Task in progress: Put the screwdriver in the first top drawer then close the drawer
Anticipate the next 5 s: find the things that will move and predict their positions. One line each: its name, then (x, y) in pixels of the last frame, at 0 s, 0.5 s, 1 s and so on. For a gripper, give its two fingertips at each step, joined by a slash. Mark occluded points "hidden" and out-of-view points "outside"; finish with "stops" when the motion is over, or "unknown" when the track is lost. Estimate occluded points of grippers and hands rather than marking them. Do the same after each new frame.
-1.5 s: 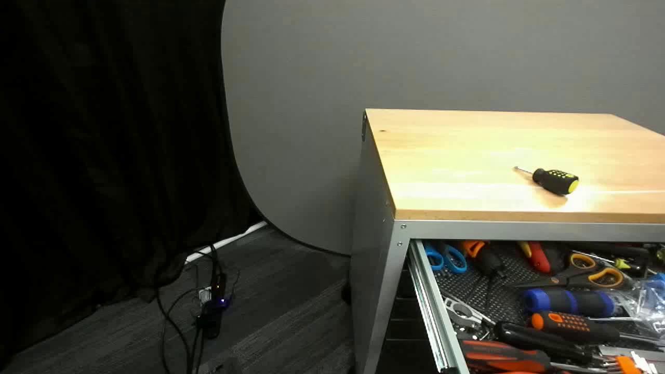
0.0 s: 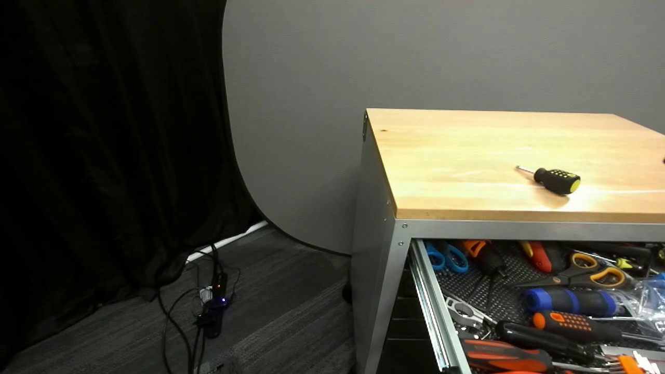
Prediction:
black and yellow stubby screwdriver: (552, 180) (552, 180) (552, 180) (552, 180) (552, 180) (558, 182) (570, 186) (582, 191) (584, 222) (575, 276) (567, 330)
gripper: outside (617, 145)/(563, 161) (571, 154)/(523, 169) (584, 151)/(536, 168) (595, 161)/(546, 178) (586, 173)/(550, 185) (575, 177)/(556, 183) (588, 172)/(568, 178) (638, 243)/(617, 254) (627, 303)/(603, 315) (612, 301)/(575, 319)

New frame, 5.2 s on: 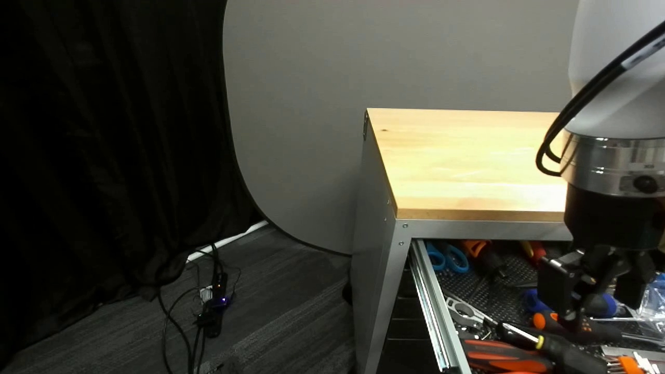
black and yellow stubby screwdriver: (563, 351) (563, 351) (563, 351) (559, 344) (546, 325) (536, 309) hidden hidden hidden hidden hidden
metal tool drawer: (561, 317) (561, 317) (561, 317) (560, 313) (556, 301) (552, 288) (548, 275) (544, 263) (542, 256) stops
gripper: (621, 303)/(572, 328) outside outside outside outside (588, 359)/(585, 360) (498, 310)/(496, 311) (457, 292)/(455, 293) (452, 270)/(449, 271) (473, 254)/(457, 263) (597, 192)/(540, 226)

